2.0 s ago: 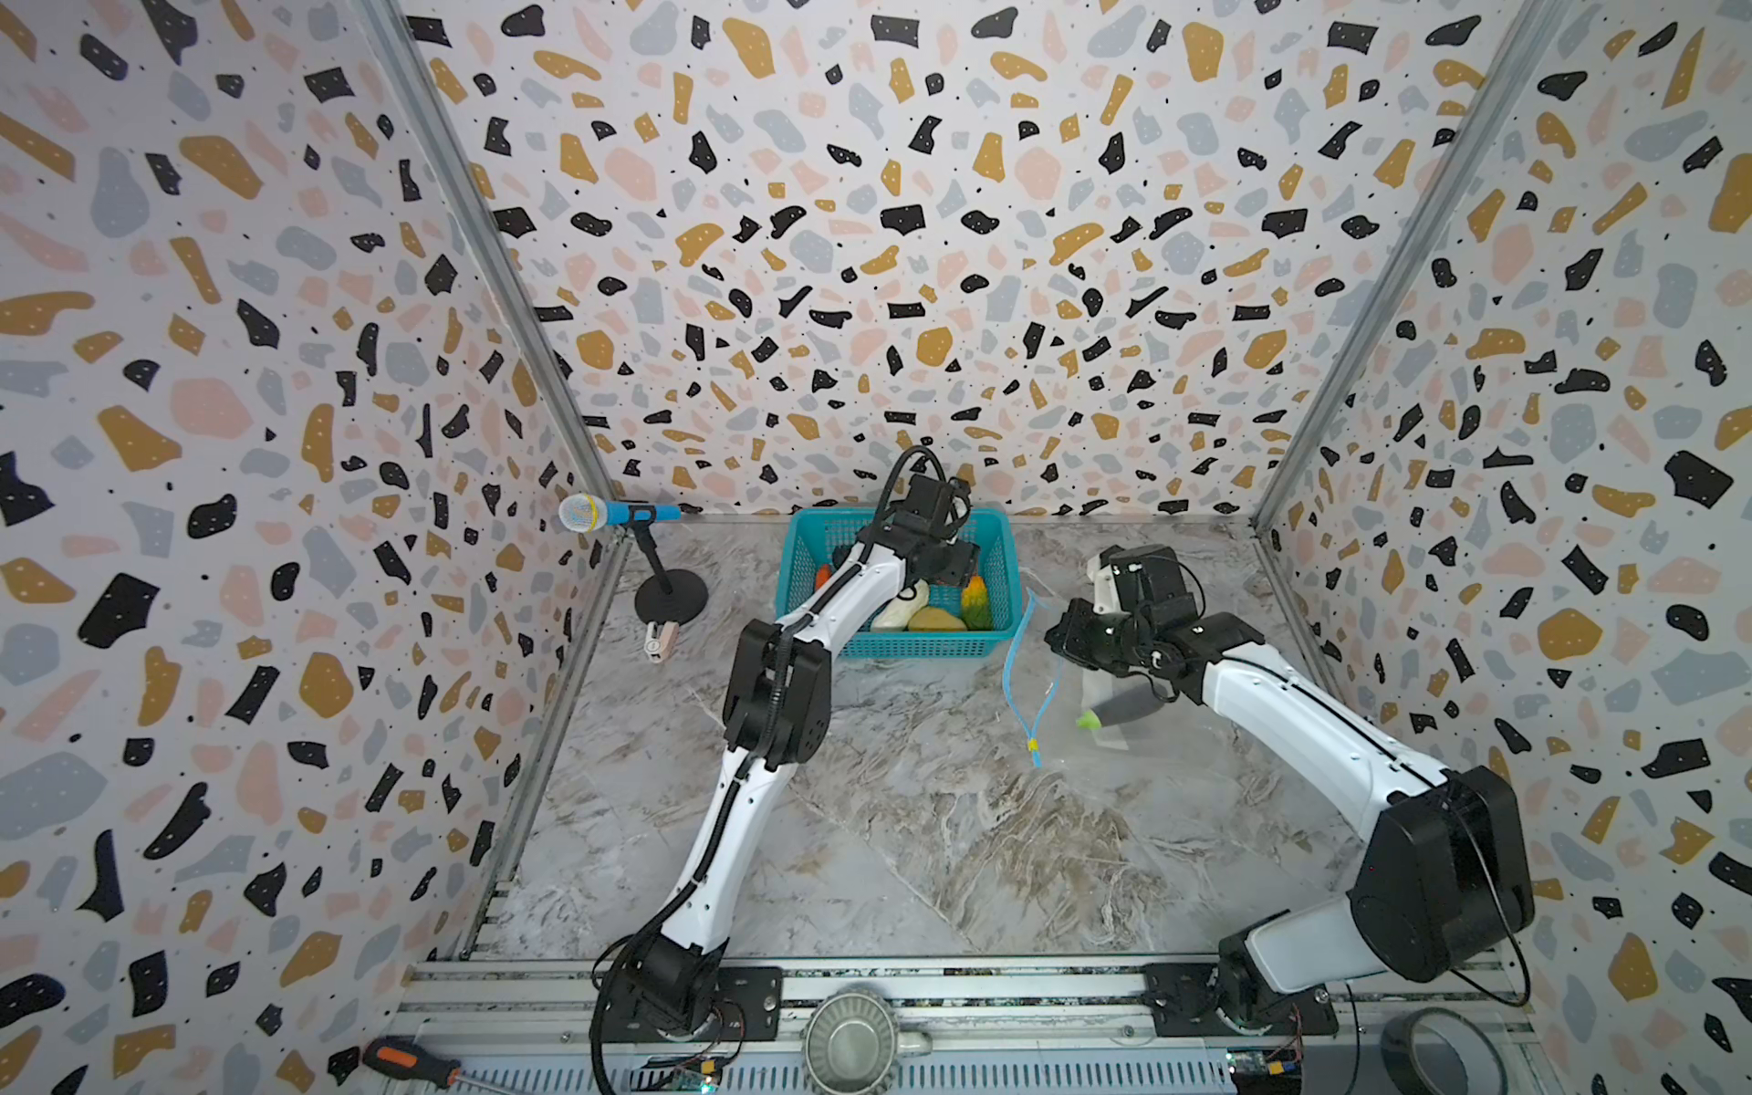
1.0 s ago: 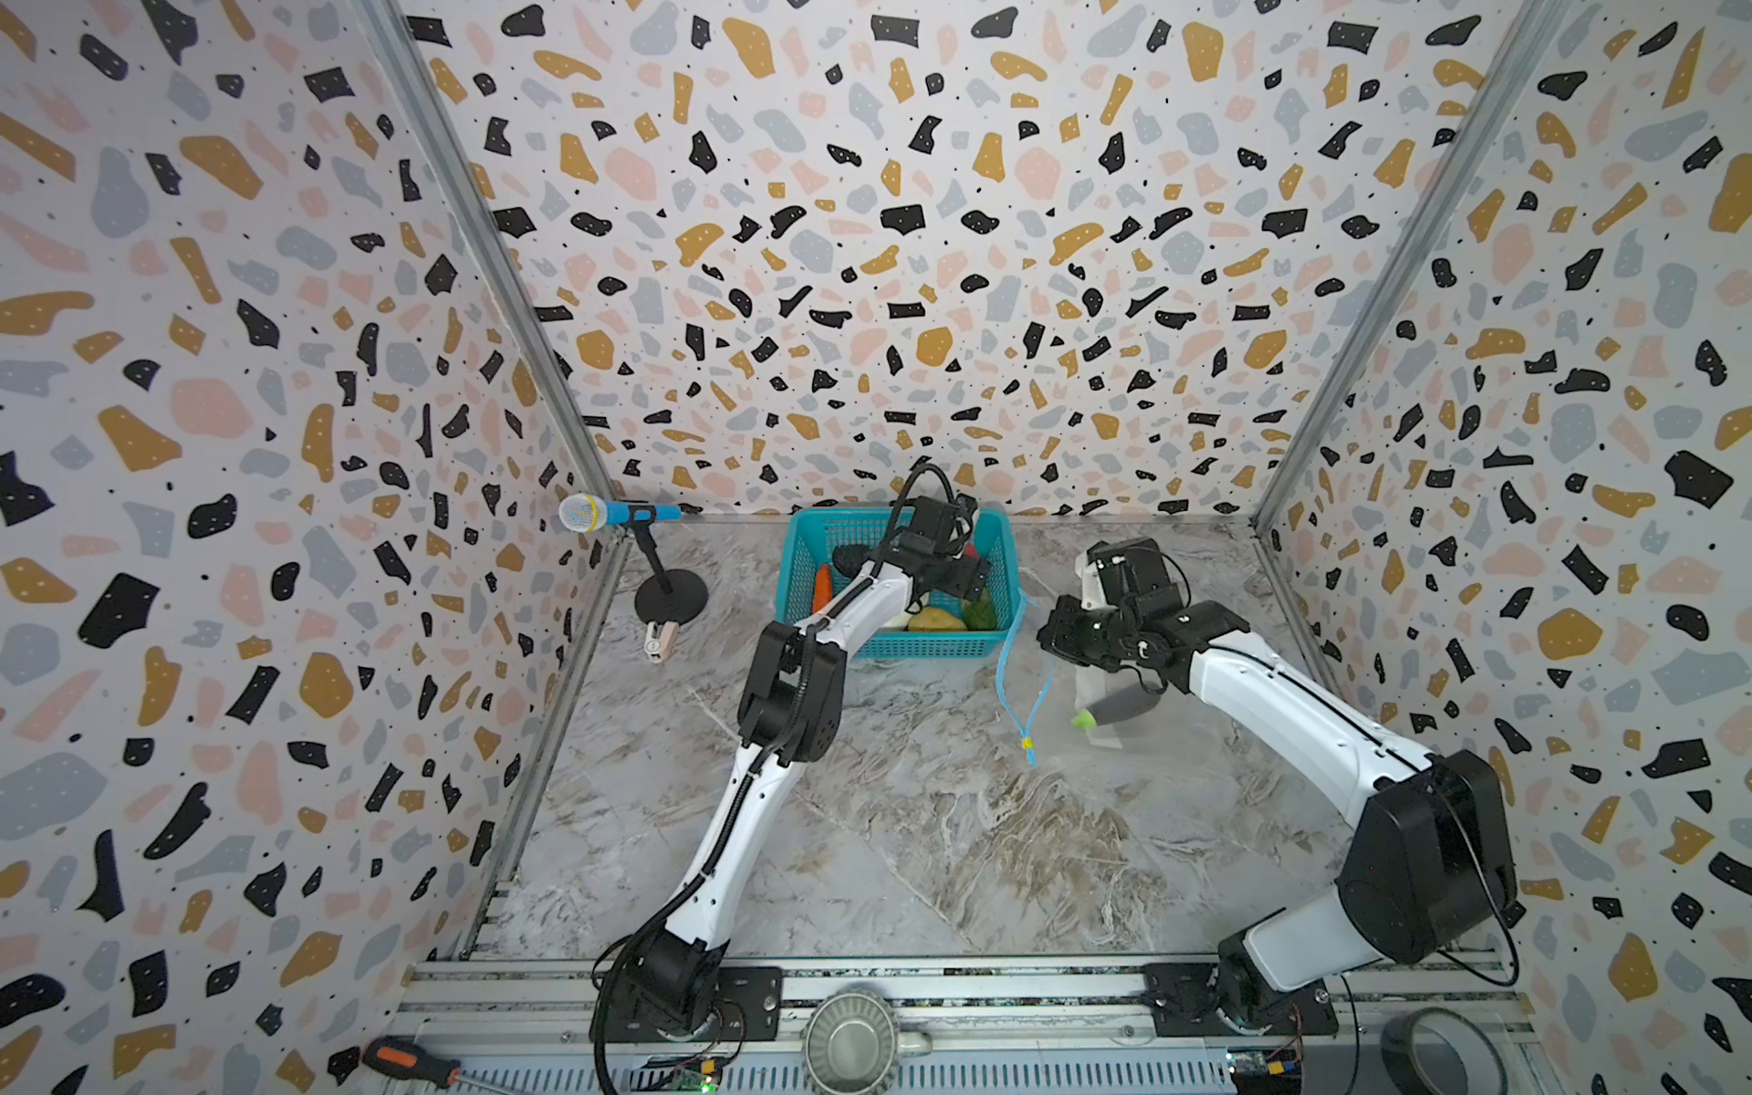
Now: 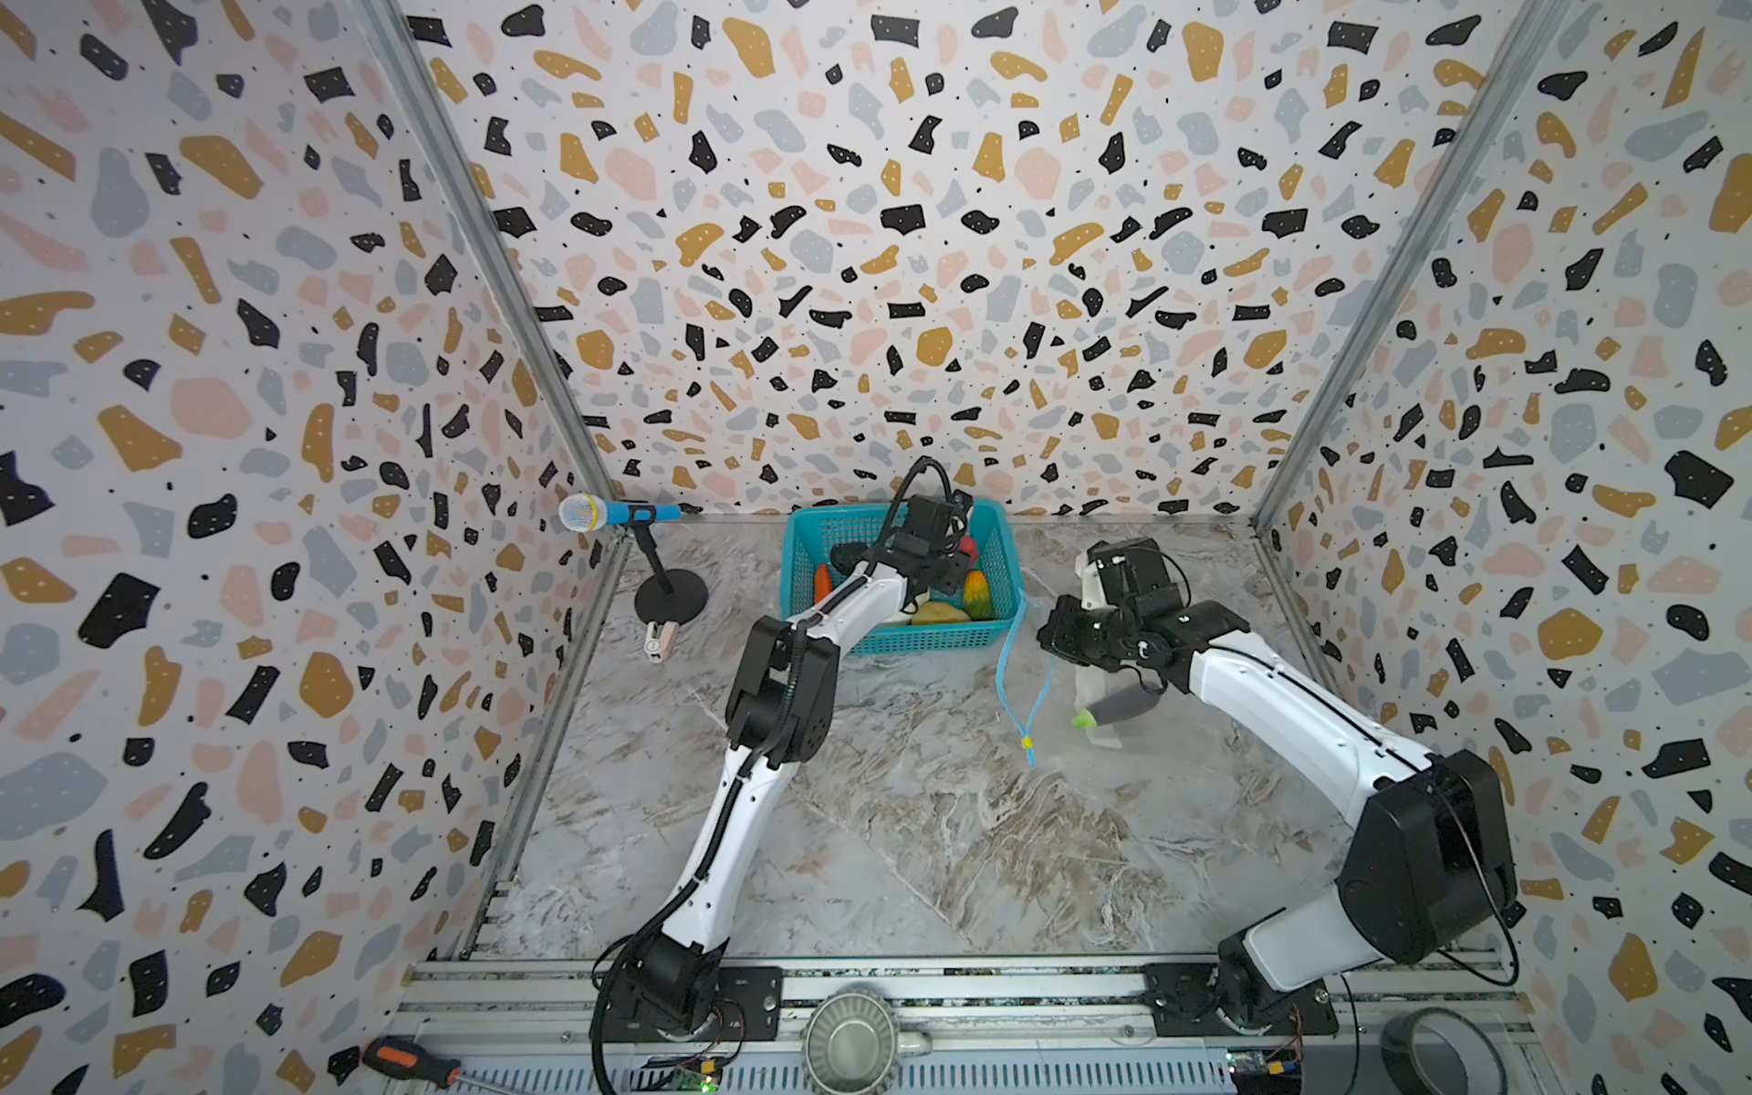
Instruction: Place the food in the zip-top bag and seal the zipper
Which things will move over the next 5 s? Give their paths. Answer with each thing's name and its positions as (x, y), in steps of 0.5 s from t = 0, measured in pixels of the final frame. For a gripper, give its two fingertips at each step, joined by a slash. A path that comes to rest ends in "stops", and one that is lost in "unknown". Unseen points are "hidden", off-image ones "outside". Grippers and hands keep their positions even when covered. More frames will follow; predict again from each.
red toy pepper: (964, 550) (962, 552) (969, 571) (983, 601) (995, 619) (1005, 627) (1008, 645) (1004, 655) (1004, 662) stops
robot's left gripper: (940, 553)/(963, 564) (939, 553)/(962, 564) (933, 584)/(957, 591) (950, 606)/(974, 611) (962, 630)/(984, 633) (986, 645)/(1005, 646) (986, 658)/(1004, 659) (979, 665)/(999, 666) (980, 670)/(999, 671) stops

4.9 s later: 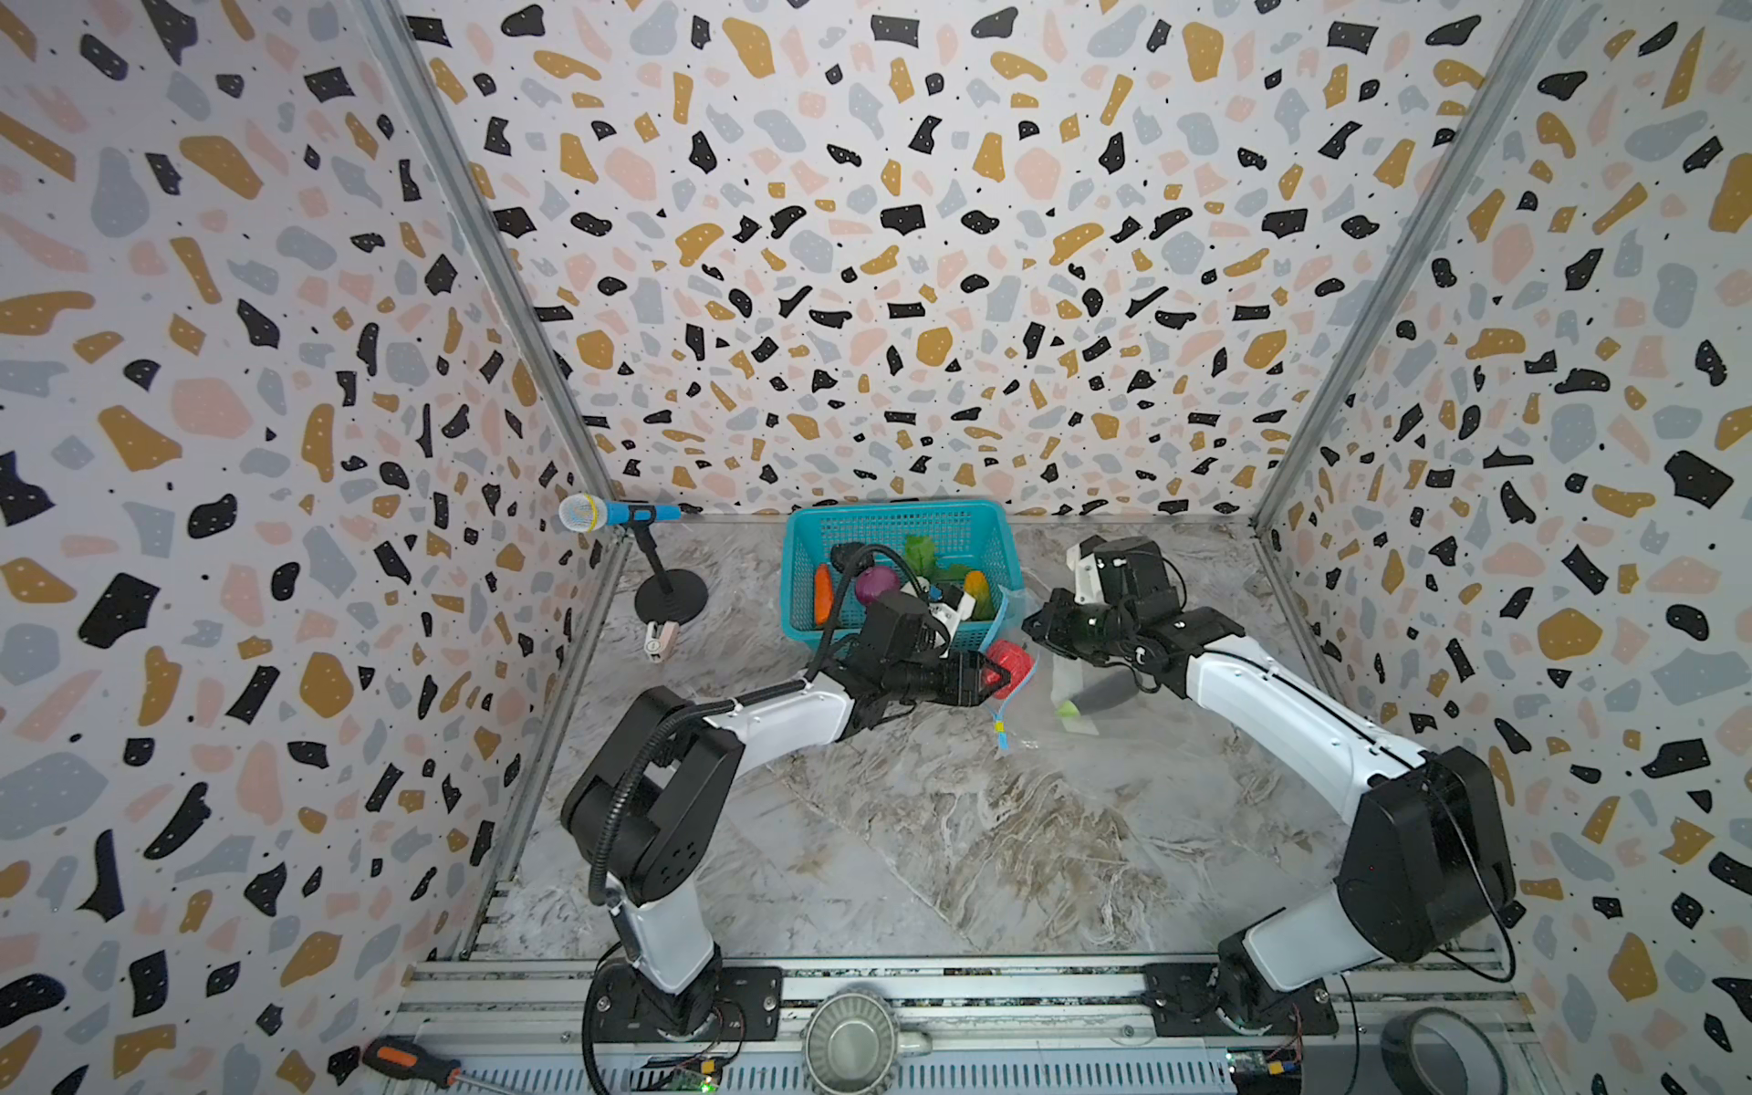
clear zip-top bag: (1079, 668) (1076, 668) (1078, 664) (1083, 658) (1088, 657) (1107, 644) (1115, 643) (1109, 646) (1100, 654) stops
red toy pepper: (1007, 668) (1023, 688) (1035, 688) (1048, 681) (1060, 677) (1090, 674) (1113, 667) stops
dark eggplant with green stem: (1100, 695) (1098, 693) (1106, 688) (1113, 683) (1123, 682) (1128, 677) (1135, 676) stops
robot's left gripper: (983, 676)/(1008, 678) (982, 675)/(1009, 678) (975, 661)/(1003, 665) (981, 667)/(993, 667) (1002, 654)/(1003, 654) (1035, 635)/(1035, 635) (1039, 630)/(1043, 630) (925, 555)/(960, 553) (875, 559)/(917, 553) (855, 572)/(902, 565) (855, 586)/(902, 580)
robot's right gripper: (1024, 625)/(1024, 625) (1024, 625)/(1024, 625) (1034, 623)/(1035, 623) (1048, 610)/(1048, 610) (1052, 608)/(1052, 608) (1078, 596)/(1079, 596) (1091, 594)/(1091, 594) (1080, 602)/(1080, 602) (1058, 614)/(1059, 615) (1045, 623)/(1046, 623) (1042, 624)/(1042, 624)

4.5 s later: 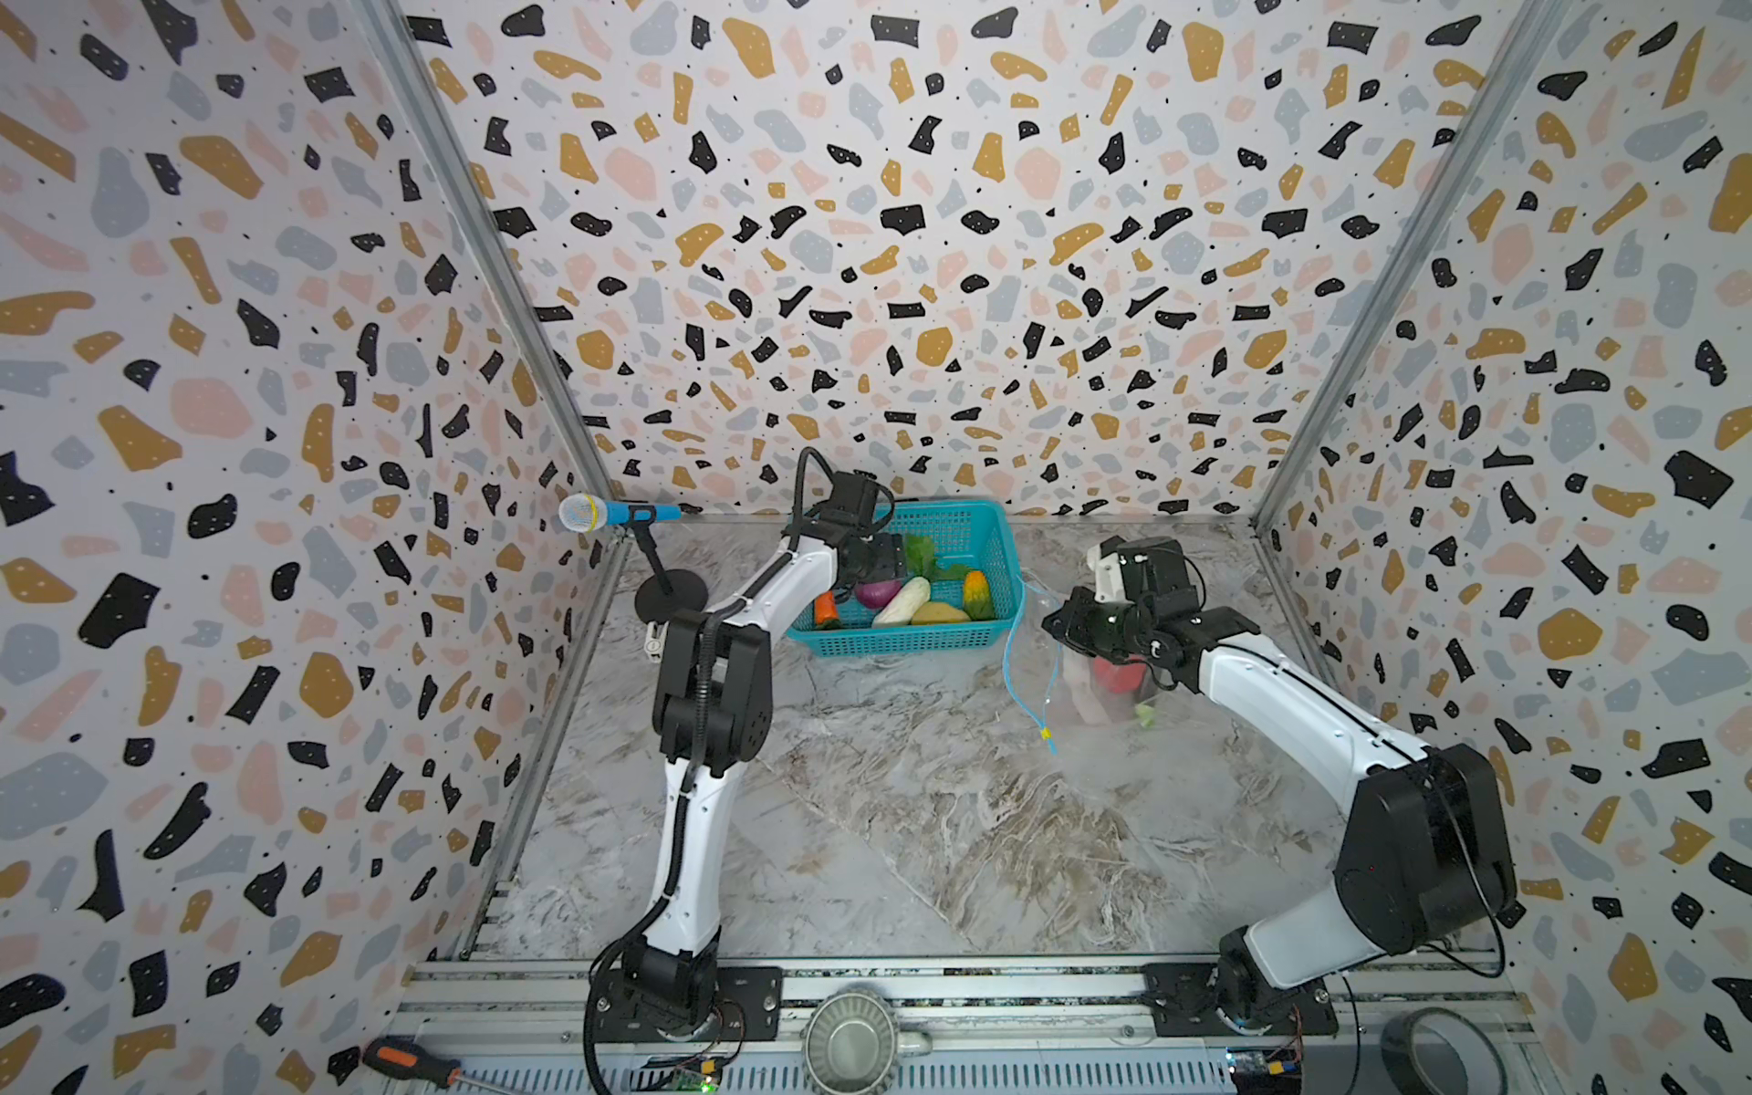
purple toy onion: (876, 586) hidden hidden hidden hidden hidden hidden (999, 619) (1022, 632) stops
robot's left gripper: (855, 572)/(902, 565) (855, 586)/(902, 580) (859, 588)/(904, 581) (861, 593)/(903, 586) (860, 577)/(902, 571) (862, 578)/(906, 571) (935, 596)/(980, 595) (977, 614)/(1018, 622) (1010, 629)/(1046, 640) (1008, 646)/(1044, 654) (1006, 639)/(1043, 639)

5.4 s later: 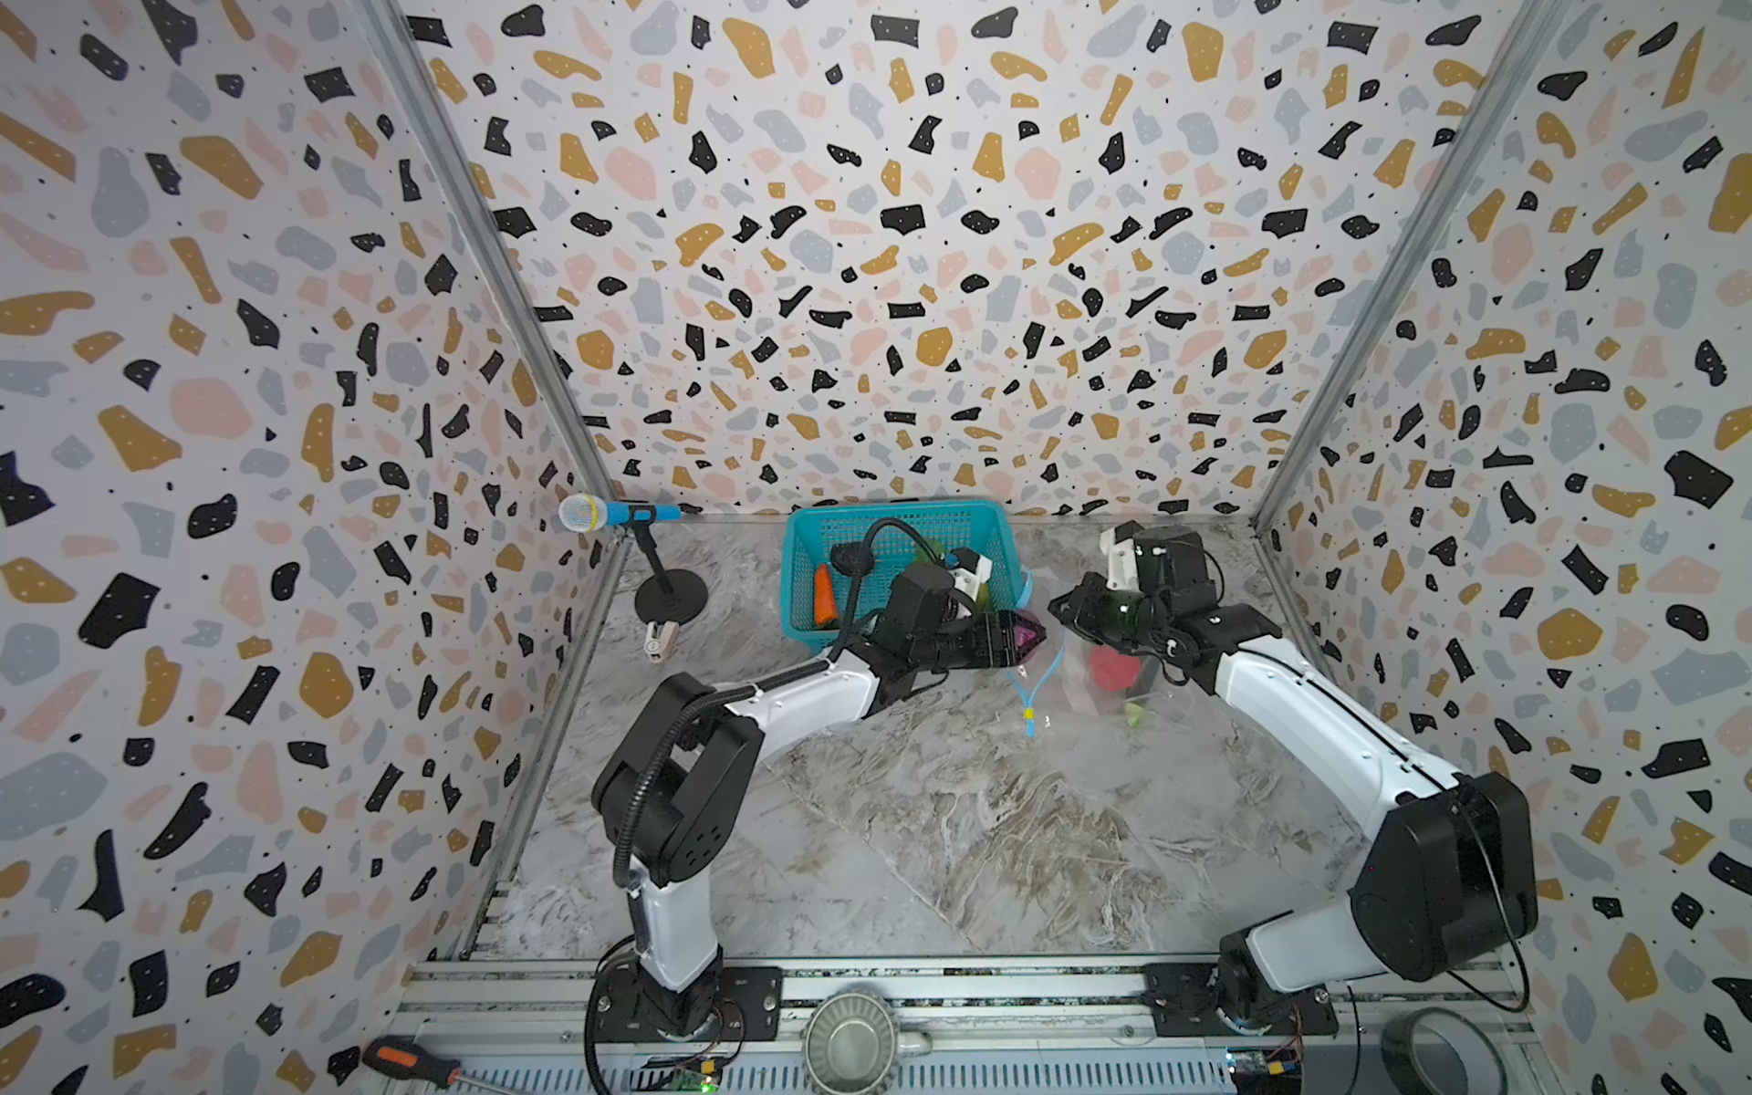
clear zip-top bag: (1092, 652) (1098, 646) (1102, 641) (1101, 639) (1097, 638) (1092, 638) (1091, 636) (1089, 635) (1087, 633) (1085, 621) (1084, 616)
dark eggplant with green stem: (1139, 676) (1142, 673) (1142, 671) (1138, 671) (1133, 670) (1131, 668) (1129, 668) (1128, 668) (1126, 666) (1116, 656) (1110, 652)
robot's left gripper: (1006, 638)/(1042, 635) (1029, 633)/(1063, 635) (1035, 609)/(1060, 608) (1044, 614)/(1064, 611) (1040, 640)/(1061, 635) (1024, 651)/(1052, 645) (1020, 652)/(1050, 646) (1015, 641)/(1049, 634) (1013, 645)/(1058, 641) (1006, 641)/(1055, 638) (1004, 626)/(1055, 624)
robot's right gripper: (1050, 606)/(1050, 606) (1051, 602)/(1051, 602) (1052, 600)/(1052, 600) (1056, 593)/(1057, 593) (1053, 591)/(1053, 591) (1052, 592)/(1053, 592) (1050, 590)/(1050, 590) (1048, 590)/(1048, 590) (1047, 588)/(1047, 588) (1053, 577)/(1053, 577) (1063, 566)/(1063, 566)

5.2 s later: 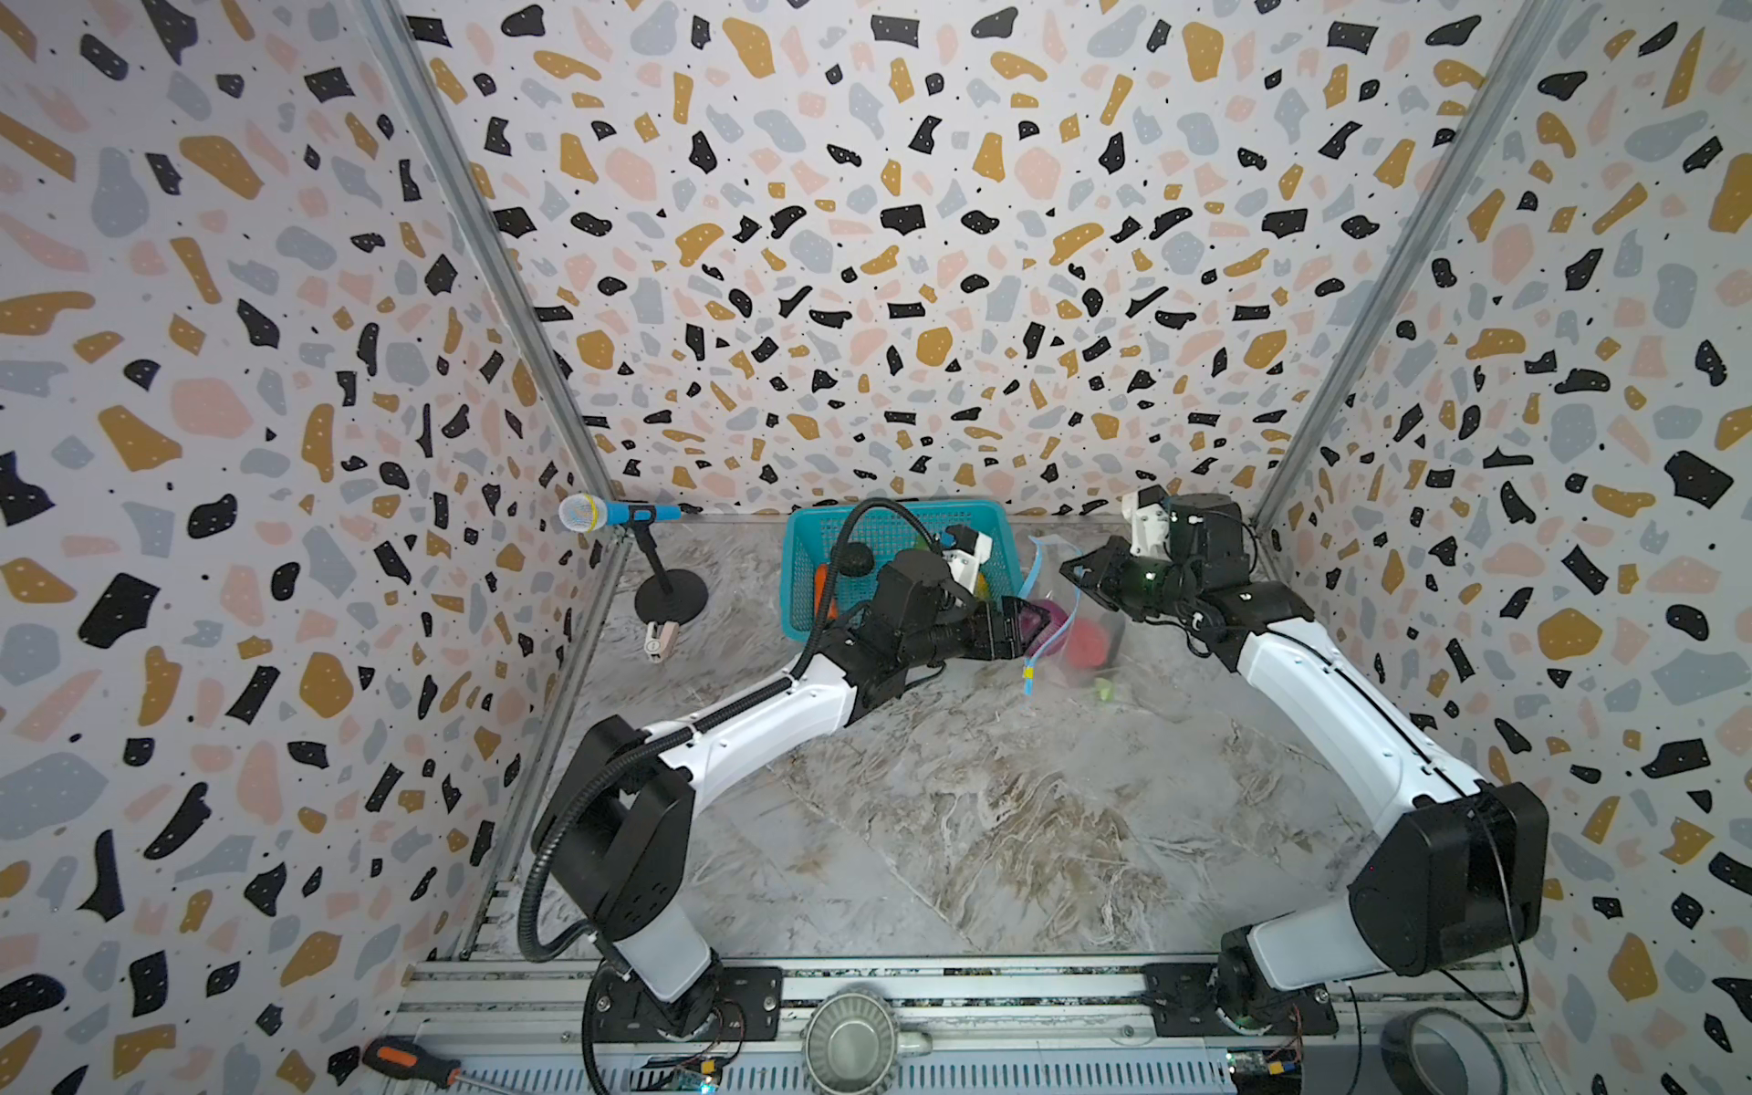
purple toy onion: (1043, 624) (1046, 624) (1049, 626) (1055, 631) (1059, 635) (1073, 645) (1087, 652) stops
robot's left gripper: (1002, 616)/(1047, 617) (1012, 615)/(1041, 617) (1030, 628)/(1053, 629) (1033, 635)/(1069, 636) (1023, 622)/(1059, 624) (1011, 635)/(1029, 633) (993, 626)/(1019, 625) (880, 558)/(930, 554) (834, 536)/(888, 532) stops

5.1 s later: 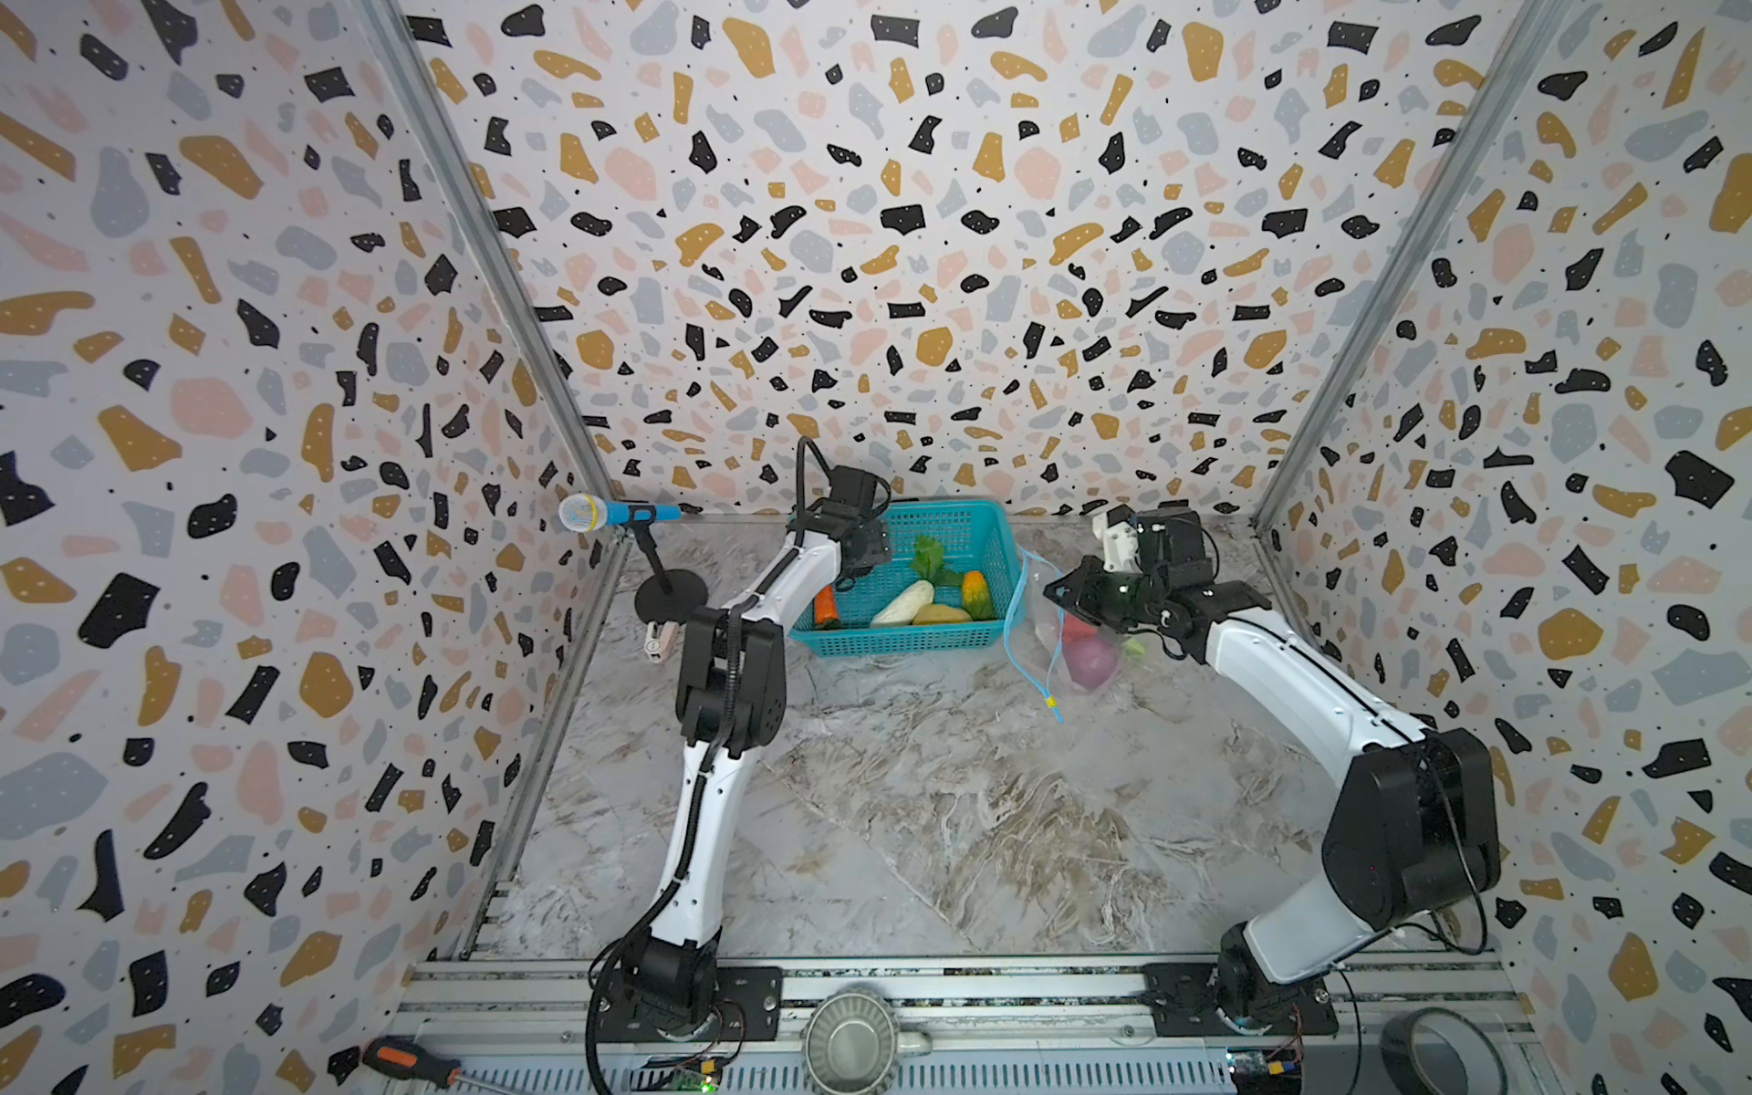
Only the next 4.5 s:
dark round toy fruit: (851, 558) hidden hidden hidden hidden hidden (887, 561) (946, 569) (1010, 603) (1021, 617)
robot's left gripper: (834, 552)/(878, 546) (832, 560)/(872, 555) (833, 556)/(872, 550) (841, 556)/(875, 551) (850, 569)/(883, 564) (859, 584)/(891, 580) (857, 553)/(890, 549) (924, 566)/(958, 567) (988, 597)/(1019, 607) (1001, 604)/(1031, 614)

